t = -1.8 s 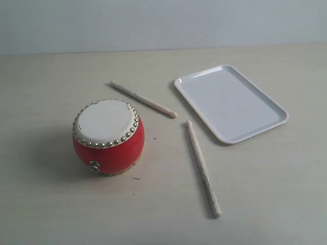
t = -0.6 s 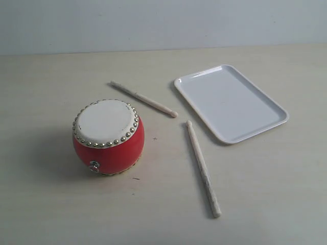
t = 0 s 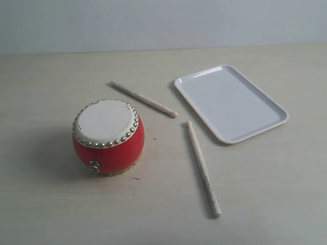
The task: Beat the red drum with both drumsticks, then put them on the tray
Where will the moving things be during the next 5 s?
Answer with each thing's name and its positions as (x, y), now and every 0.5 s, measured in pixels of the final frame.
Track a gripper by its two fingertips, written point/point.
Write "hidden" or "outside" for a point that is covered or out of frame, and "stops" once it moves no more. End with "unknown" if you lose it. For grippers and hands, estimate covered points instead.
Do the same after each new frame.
robot's left gripper: outside outside outside outside outside outside outside outside outside outside (9, 22)/(9, 22)
robot's right gripper: outside outside outside outside outside outside outside outside outside outside (220, 35)/(220, 35)

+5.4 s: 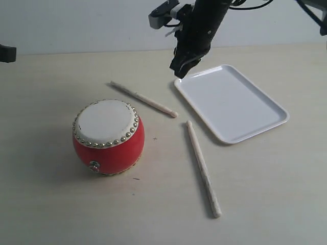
wooden drumstick: (144, 100) (144, 100) (144, 100) (146, 95) (148, 91) (150, 87) (151, 52) (145, 34) (129, 27) (101, 37) (83, 43)
robot's left gripper: outside outside outside outside outside outside (8, 27)/(8, 27) (33, 35)/(33, 35) (48, 29)/(76, 69) (57, 39)/(81, 79) (49, 50)/(73, 83)
robot's right gripper: (179, 78)/(182, 74) (166, 100)/(175, 88) (166, 119)/(175, 106) (160, 112)/(169, 99) (160, 116)/(166, 109) (169, 102)/(173, 98) (185, 59)/(188, 53) (184, 10)/(182, 0) (178, 2)/outside (145, 13)/(138, 2) (131, 11)/(124, 0)

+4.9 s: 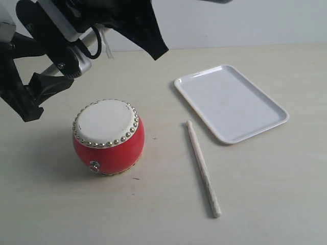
wooden drumstick: (86, 42) (73, 46) (65, 47) (61, 48) (18, 26) (7, 18) (2, 10) hidden hidden hidden hidden
robot's left gripper: (49, 49)/(72, 82) (49, 54)/(72, 87) (56, 62)/(70, 83) (62, 67)/(68, 75) (13, 45)/(22, 48) (14, 38)/(23, 39) (13, 33)/(21, 35) (3, 30)/(12, 32) (3, 30)/(12, 32) (6, 31)/(15, 33) (7, 31)/(16, 33)
robot's right gripper: (133, 13)/(125, 2) (121, 15)/(113, 4) (116, 13)/(107, 2) (118, 13)/outside outside (200, 45)/(233, 27) (253, 98)/(282, 89) (233, 125)/(258, 118) (200, 163)/(229, 157) (202, 181)/(229, 173) (199, 186)/(226, 178)

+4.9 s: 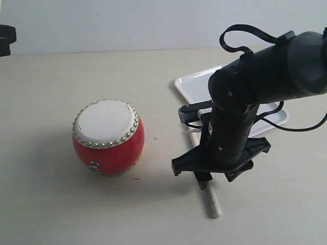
wooden drumstick: hidden hidden hidden (5, 18) hidden hidden (30, 91) (26, 143) (17, 136) (17, 117) (31, 131)
wooden drumstick: (203, 169) (203, 169) (205, 169) (205, 125) (201, 62) (201, 74) (201, 87) (177, 108) (175, 118) (174, 110) (177, 98)
robot's left gripper: (7, 31)/(16, 33) (7, 31)/(16, 33) (9, 32)/(18, 33) (35, 39)/(42, 41) outside outside (7, 127)/(17, 130) outside/(0, 187) outside outside outside/(5, 177)
robot's right gripper: (200, 185)/(227, 178) (196, 187)/(221, 182) (205, 188)/(213, 186) (207, 161)/(214, 156) (190, 46)/(195, 45) (200, 74)/(205, 73) (211, 107)/(218, 103) (197, 128)/(203, 120) (195, 136)/(200, 128) (200, 129)/(203, 120) (204, 114)/(207, 105)

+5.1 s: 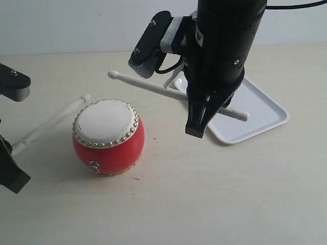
wooden drumstick: (35, 136) (30, 104) (29, 94) (32, 99) (37, 122) (41, 150) (35, 137) (42, 160) hidden hidden (21, 50)
wooden drumstick: (178, 95) (178, 130) (176, 149) (173, 158) (167, 134) (160, 103) (158, 98) (159, 66) (156, 115) (193, 96) (256, 23)
robot's left gripper: (0, 171)/(9, 177) (17, 180)/(26, 185) (3, 181)/(13, 187) (13, 192)/(22, 197) (7, 212)/(16, 218) (14, 205)/(23, 209) (3, 161)/(12, 165) (26, 229)/(34, 234) (4, 161)/(14, 166) outside/(2, 109) (48, 91)/(56, 95)
robot's right gripper: (205, 113)/(208, 104) (201, 141)/(205, 132) (183, 108)/(189, 100) (182, 143)/(189, 135) (169, 120)/(176, 112) (183, 144)/(189, 136) (169, 153)/(175, 145) (174, 68)/(183, 61) (178, 188)/(183, 181) (183, 70)/(190, 62) (253, 49)/(260, 45)

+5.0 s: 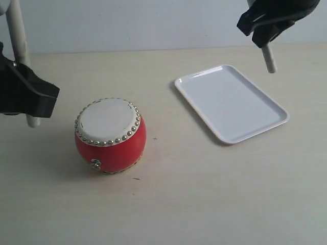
wooden drumstick: (21, 52) (25, 18) (46, 13) (51, 11) (51, 12) (51, 12) (51, 11) (35, 8) (17, 8) (56, 24) (79, 37)
wooden drumstick: (257, 21) (235, 40) (240, 57) (246, 60) (245, 74) (243, 87) (241, 92) (240, 96) stops
robot's left gripper: (46, 91)/(55, 95) (52, 51)/(61, 56) (69, 49)/(78, 54) (74, 48)/(82, 53) (73, 49)/(82, 54) (73, 49)/(82, 54) (73, 49)/(82, 54) (74, 38)/(83, 42) (36, 29)/(45, 31) (103, 42)/(108, 43) (122, 72)/(124, 73)
robot's right gripper: (254, 46)/(262, 41) (237, 61)/(243, 58) (244, 82)/(249, 79) (249, 83)/(255, 81) (250, 97)/(256, 95) (250, 104)/(256, 102) (248, 109)/(257, 105) (233, 80)/(255, 74) (192, 25)/(211, 27) (150, 27)/(165, 29) (118, 22)/(130, 19)

